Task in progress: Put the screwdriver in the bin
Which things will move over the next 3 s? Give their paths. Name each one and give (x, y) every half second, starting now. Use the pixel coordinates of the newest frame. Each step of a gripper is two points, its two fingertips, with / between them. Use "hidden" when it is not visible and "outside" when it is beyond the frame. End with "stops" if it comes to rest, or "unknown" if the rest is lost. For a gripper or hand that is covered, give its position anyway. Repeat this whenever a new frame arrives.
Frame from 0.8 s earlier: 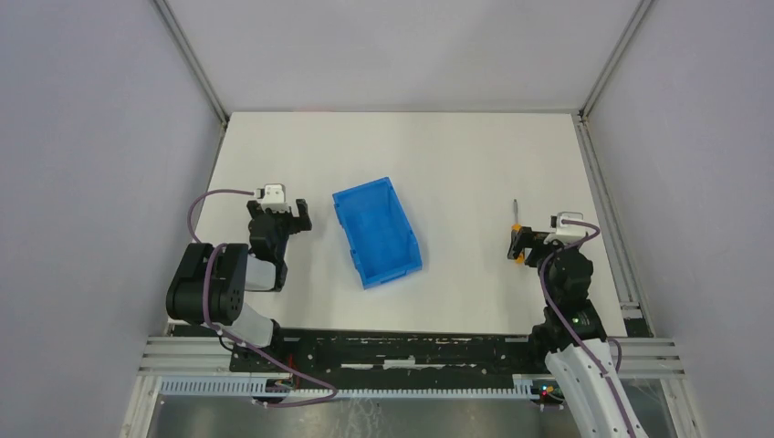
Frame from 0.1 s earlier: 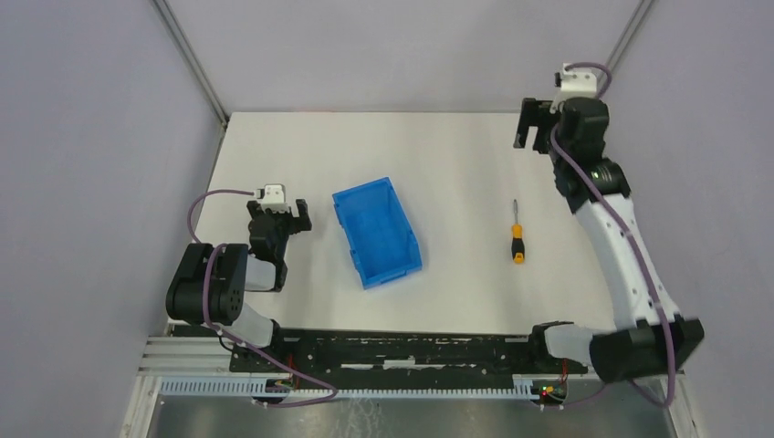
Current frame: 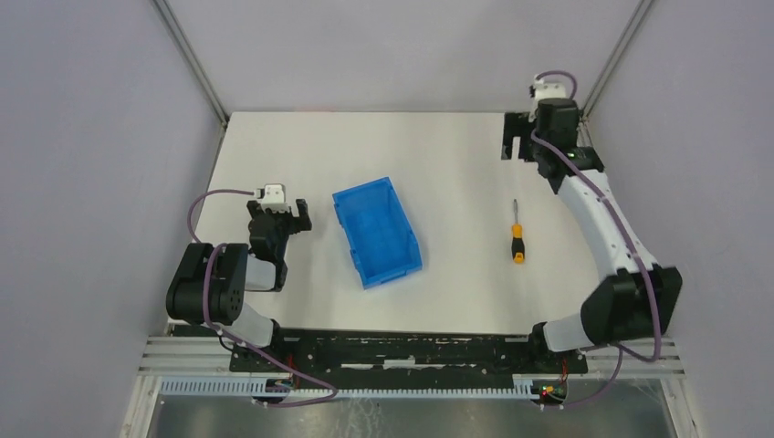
screwdriver with orange and black handle: (518, 233) (518, 218) (537, 162) (399, 199) (376, 234) (379, 241) (379, 241)
right gripper: (505, 159)/(526, 161) (512, 198)/(524, 198) (533, 167)/(543, 167) (397, 206)/(405, 201) (376, 242)/(383, 235) (365, 234)/(382, 231) (441, 236)/(461, 234)

